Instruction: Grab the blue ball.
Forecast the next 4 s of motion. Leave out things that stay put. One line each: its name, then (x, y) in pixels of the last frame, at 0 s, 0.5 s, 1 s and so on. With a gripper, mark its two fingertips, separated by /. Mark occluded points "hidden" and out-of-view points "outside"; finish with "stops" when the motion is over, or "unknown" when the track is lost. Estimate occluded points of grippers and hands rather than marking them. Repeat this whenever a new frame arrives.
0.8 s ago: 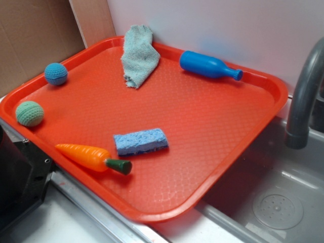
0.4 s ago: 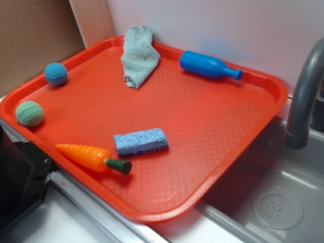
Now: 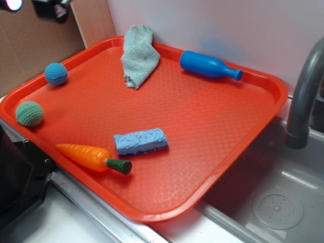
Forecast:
robot's right gripper: (24, 18)/(61, 26) (29, 54)/(68, 48) (46, 74)/(80, 66) (55, 84)/(88, 76) (61, 88)/(89, 82) (63, 86)/(81, 84) (65, 86)/(75, 85) (62, 85)/(71, 85) (59, 83)/(68, 83)

